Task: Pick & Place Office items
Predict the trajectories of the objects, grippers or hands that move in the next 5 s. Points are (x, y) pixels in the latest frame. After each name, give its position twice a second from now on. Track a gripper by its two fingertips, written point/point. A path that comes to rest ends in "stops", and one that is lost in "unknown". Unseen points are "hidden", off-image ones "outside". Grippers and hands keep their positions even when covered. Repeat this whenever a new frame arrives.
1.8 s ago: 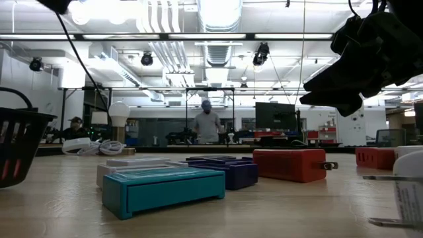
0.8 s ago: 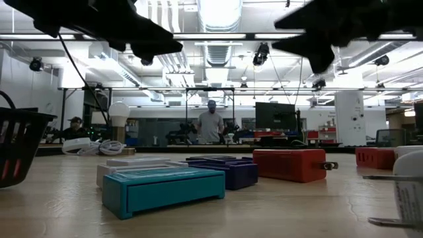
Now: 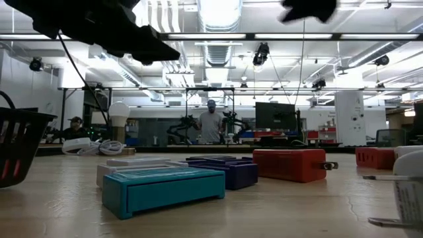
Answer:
red plug adapter: (378, 158) (378, 158) (378, 158) (378, 158) (378, 158) (376, 158) (375, 158) (366, 158) (358, 158) (352, 157) (352, 157)
robot's left gripper: (178, 56)/(167, 51) (176, 61)/(165, 56) (174, 64)/(163, 60) stops
robot's right gripper: (278, 6)/(278, 21) (357, 29)/(356, 38) (384, 86)/(377, 87) (397, 136)/(387, 132) (380, 129)/(368, 130) (373, 136)/(362, 135) (371, 153)/(360, 152) (363, 158)/(353, 153) (323, 142)/(318, 143) (278, 139)/(277, 135) (351, 111)/(340, 109)

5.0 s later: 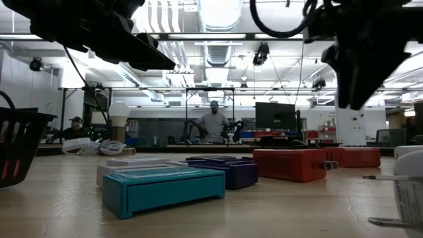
red plug adapter: (352, 157) (339, 157) (327, 157) hidden hidden hidden (252, 155) (236, 155) (210, 154) (189, 154) (193, 154)
robot's right gripper: (351, 111)/(340, 109) (381, 162)/(373, 152) (364, 168)/(357, 158) (296, 141)/(293, 140) (286, 139)/(284, 138) (289, 158)/(288, 153) (264, 152)/(267, 148) (230, 155)/(238, 152) (198, 158)/(207, 155) (187, 145)/(195, 142) (210, 70)/(216, 74)

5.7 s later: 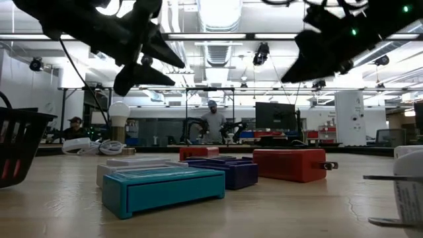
red plug adapter: (199, 155) (199, 155) (199, 155) (199, 155) (199, 155) (199, 155) (199, 155) (199, 155) (197, 153) (198, 142) (200, 131)
robot's left gripper: (176, 82)/(184, 66) (176, 80)/(186, 66) (182, 127)/(197, 120) (189, 127)/(205, 122) (191, 125)/(207, 120) (196, 122)/(214, 115) (184, 138)/(211, 131) (188, 152)/(217, 145) (187, 160)/(215, 155) (190, 160)/(213, 155) (191, 155)/(212, 152)
robot's right gripper: (281, 80)/(290, 81) (285, 75)/(296, 74) stops

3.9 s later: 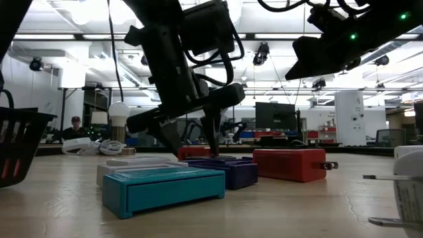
red plug adapter: (197, 155) (198, 144) (199, 133) (189, 115) (132, 71) (98, 45) hidden hidden hidden hidden hidden
robot's left gripper: (187, 161)/(216, 155) (191, 160)/(212, 155) (190, 159)/(212, 155) (194, 114)/(213, 110) (156, 104)/(171, 100) (46, 42)/(34, 11) outside outside outside outside outside

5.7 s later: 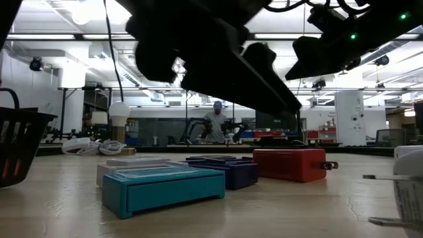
red plug adapter: (291, 165) (291, 165) (291, 165) (292, 165) (293, 164) (280, 139) (259, 96) (203, 56) (91, 39) (11, 62) (8, 91)
robot's left gripper: (296, 107)/(277, 110) (305, 118)/(286, 124) (303, 141)/(284, 152) (297, 160)/(281, 172) (294, 163)/(282, 171) (296, 160)/(285, 167) (282, 111)/(273, 112) (208, 64)/(199, 61) (96, 55)/(83, 44) outside outside

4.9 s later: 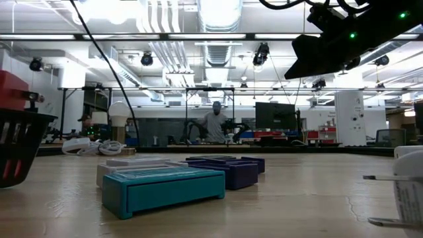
red plug adapter: (9, 91) (5, 93) (3, 97) (3, 97) (5, 98) stops
black plastic basket: (17, 144) (12, 143) (8, 142) stops
robot's left gripper: outside outside outside outside outside outside (53, 35)/outside outside outside outside outside

